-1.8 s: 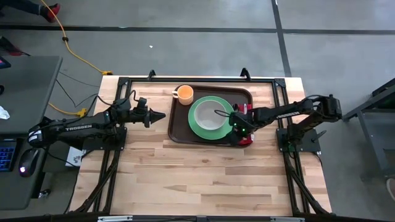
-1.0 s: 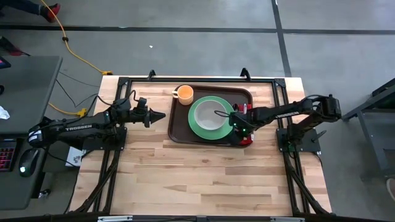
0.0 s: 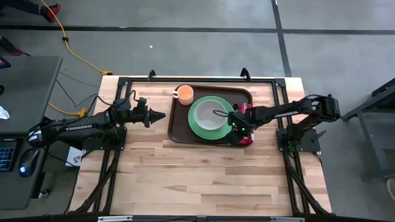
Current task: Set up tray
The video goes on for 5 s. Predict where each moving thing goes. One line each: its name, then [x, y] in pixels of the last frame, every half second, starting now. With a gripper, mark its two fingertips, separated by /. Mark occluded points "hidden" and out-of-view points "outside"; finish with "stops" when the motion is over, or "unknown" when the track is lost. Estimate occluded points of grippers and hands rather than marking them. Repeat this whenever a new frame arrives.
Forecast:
robot's left gripper: [165, 115]/[165, 116] [165, 115]/[165, 116] [165, 115]/[165, 116] [164, 114]/[165, 115] [161, 116]/[162, 118] [159, 112]/[161, 114] [161, 105]/[163, 107] [164, 105]/[164, 105] [161, 106]/[161, 106] [160, 106]/[160, 106] [160, 108]/[160, 109]
robot's right gripper: [234, 139]/[238, 137] [236, 135]/[239, 133] [246, 127]/[250, 125] [259, 124]/[262, 122] [261, 117]/[263, 116] [261, 111]/[261, 111] [256, 109]/[256, 109] [255, 109]/[255, 109] [256, 110]/[256, 110] [257, 109]/[257, 109] [252, 110]/[252, 110]

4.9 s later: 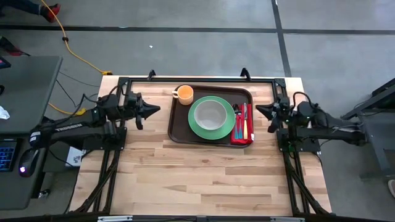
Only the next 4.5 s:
robot's left gripper: [160, 107]/[160, 108] [162, 114]/[162, 115] [162, 119]/[162, 120] [162, 123]/[162, 123] [161, 125]/[162, 126] [161, 124]/[162, 126] [161, 124]/[162, 126] [160, 124]/[161, 125] [158, 120]/[158, 122] [156, 118]/[156, 119]
robot's right gripper: [254, 108]/[254, 108] [250, 112]/[250, 112] [247, 116]/[247, 116] [245, 119]/[245, 119] [245, 121]/[245, 121] [245, 125]/[245, 125] stops

